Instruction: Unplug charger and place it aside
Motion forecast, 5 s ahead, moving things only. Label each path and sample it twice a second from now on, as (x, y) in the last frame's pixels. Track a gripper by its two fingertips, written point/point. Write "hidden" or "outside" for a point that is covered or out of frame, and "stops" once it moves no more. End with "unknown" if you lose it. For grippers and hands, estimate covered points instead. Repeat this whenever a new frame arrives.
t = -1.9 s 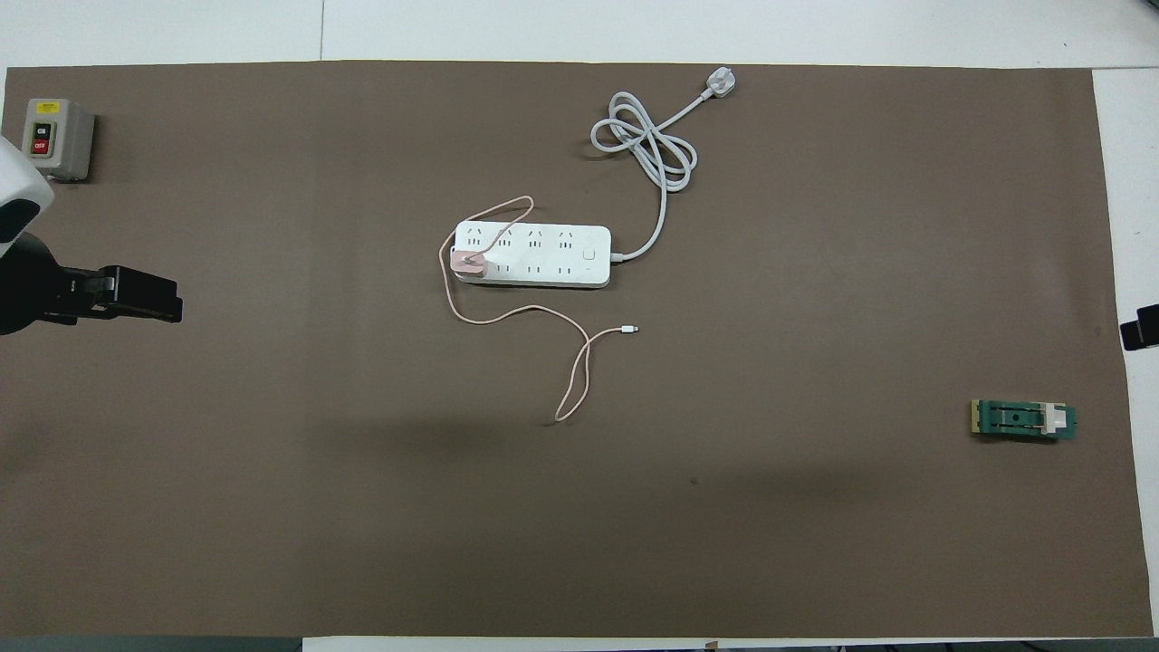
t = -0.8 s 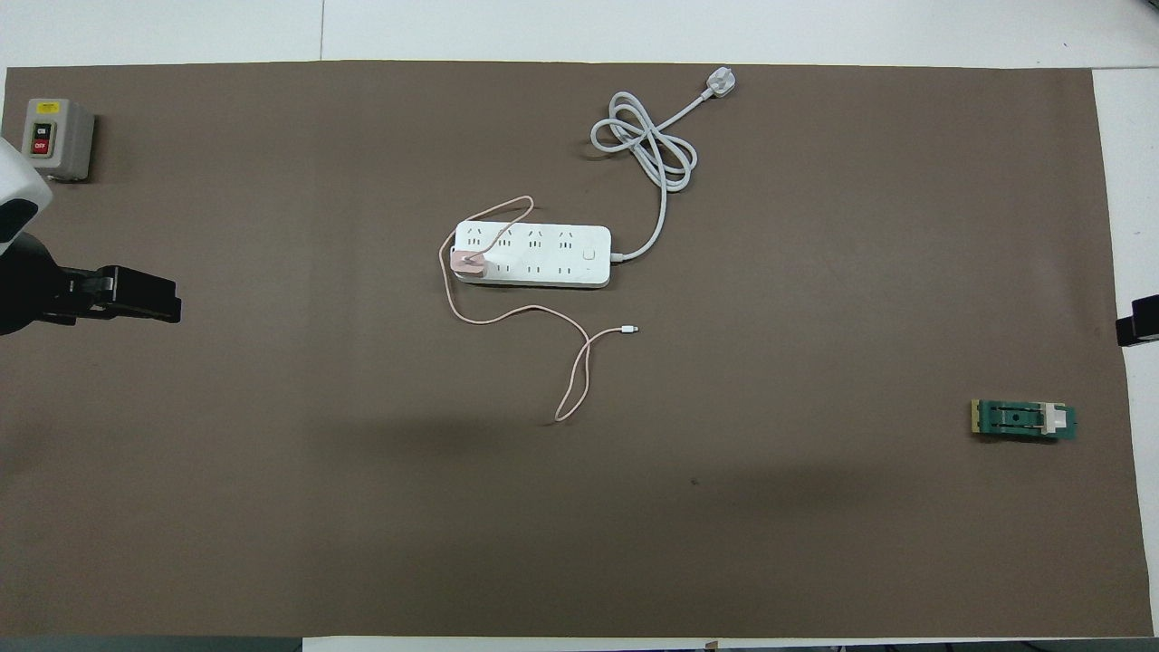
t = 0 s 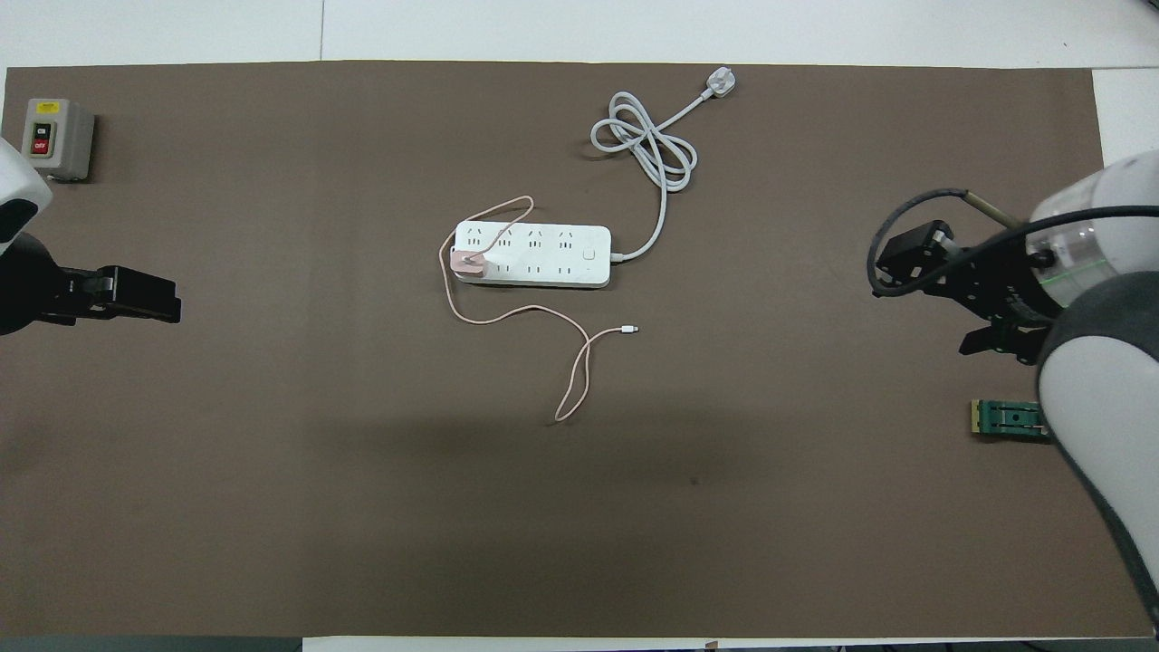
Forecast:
robot's left gripper: (169, 309)/(70, 313) (169, 309)/(70, 313) (169, 309)/(70, 313) (169, 309)/(70, 313) (169, 309)/(70, 313) (204, 288)/(110, 323) (315, 254)/(268, 332) (402, 208)/(396, 281) (430, 190)/(427, 258) (452, 209)/(451, 274) (471, 231)/(471, 294)
robot's right gripper: (968, 342)/(887, 290) (804, 322)/(754, 254) (694, 309)/(671, 236) (623, 294)/(617, 226) (599, 290)/(594, 225) (600, 290)/(597, 228) (591, 298)/(586, 237) (586, 290)/(582, 229) stops

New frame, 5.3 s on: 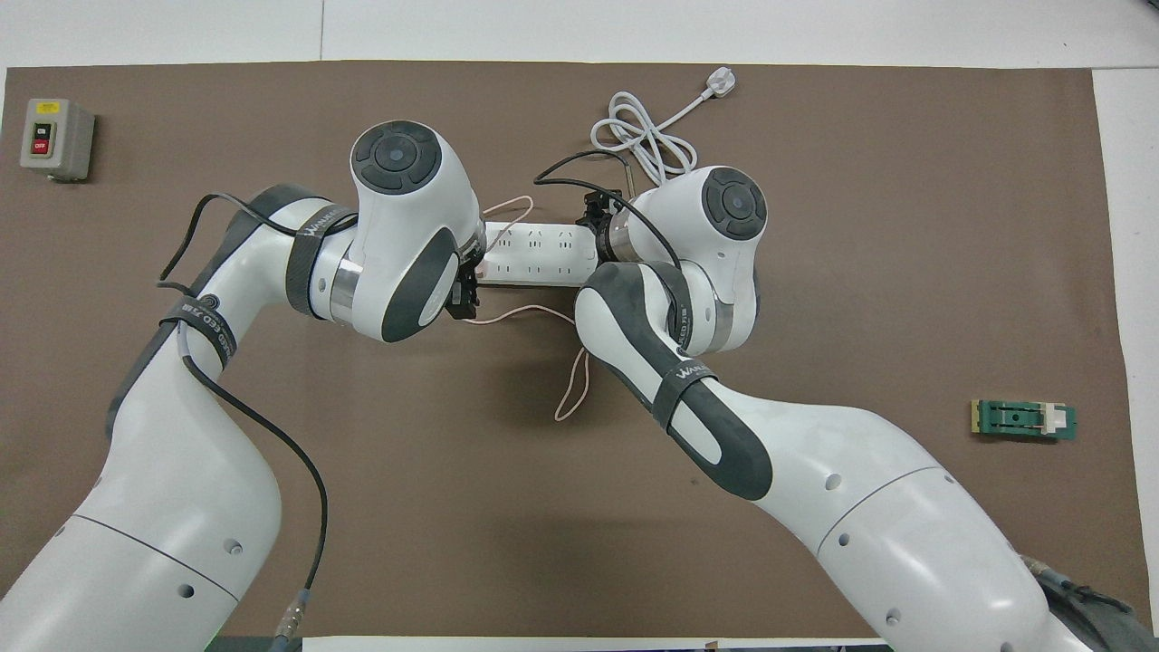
pink charger with cable: (469, 264) (469, 264) (469, 264) (464, 266) (443, 265) (352, 240) (255, 275) (182, 338) (219, 404) (252, 415) (240, 419)
robot's left gripper: (470, 239)/(470, 299) (471, 252)/(471, 273) (472, 252)/(472, 273) (470, 251)/(470, 272) (443, 255)/(440, 280) (366, 228)/(351, 248) (248, 236)/(224, 246) (174, 346)/(154, 345) (222, 408)/(205, 407) (256, 415)/(238, 414) (250, 418)/(224, 416)
robot's right gripper: (589, 284)/(582, 226) (589, 284)/(582, 226) (589, 284)/(582, 226) (589, 284)/(582, 226) (589, 284)/(582, 226) (589, 284)/(582, 226) (589, 285)/(581, 225) (591, 285)/(582, 225) (593, 285)/(584, 225) (598, 283)/(589, 222) (611, 276)/(600, 213)

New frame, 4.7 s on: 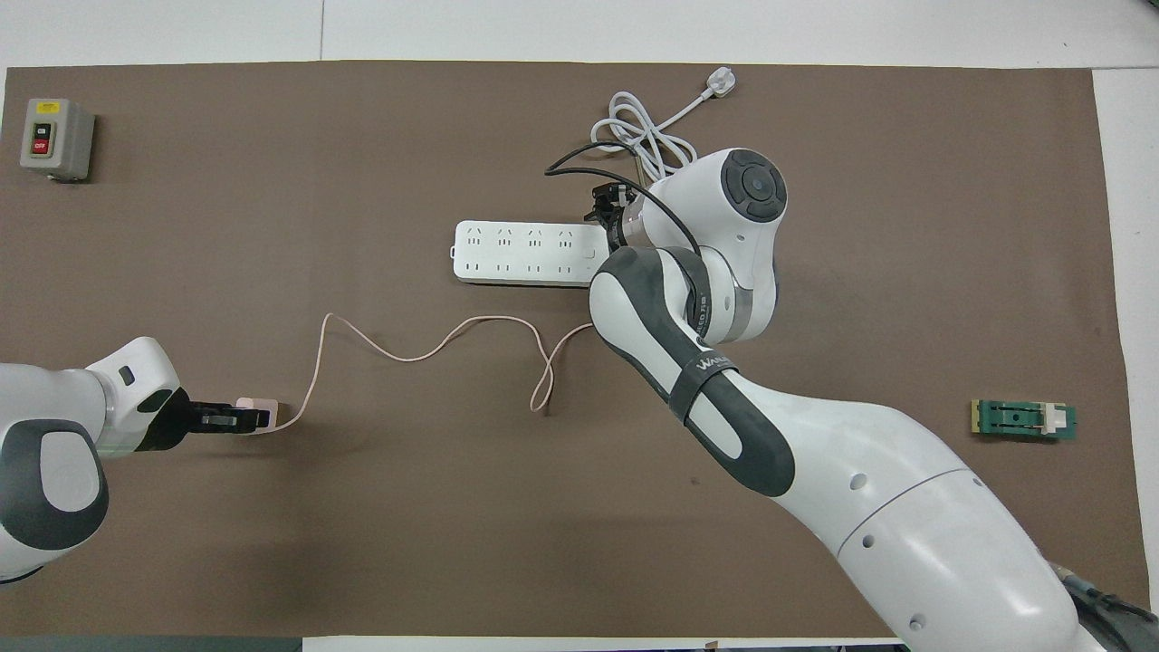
pink charger with cable: (257, 415) (232, 421) stops
robot's left gripper: (261, 415)/(244, 414) (238, 418)/(200, 417) (187, 396)/(132, 397) (106, 326)/(37, 332) (68, 277)/outside (107, 277)/(10, 292) (125, 282)/(27, 293) (130, 286)/(31, 295) (128, 303)/(29, 309) stops
robot's right gripper: (600, 281)/(591, 220) (620, 274)/(609, 209) (688, 255)/(671, 181) (819, 252)/(775, 180) (965, 239)/(886, 206) (1080, 259)/(984, 263) outside/(1064, 324) outside/(1073, 339) outside/(1065, 335) stops

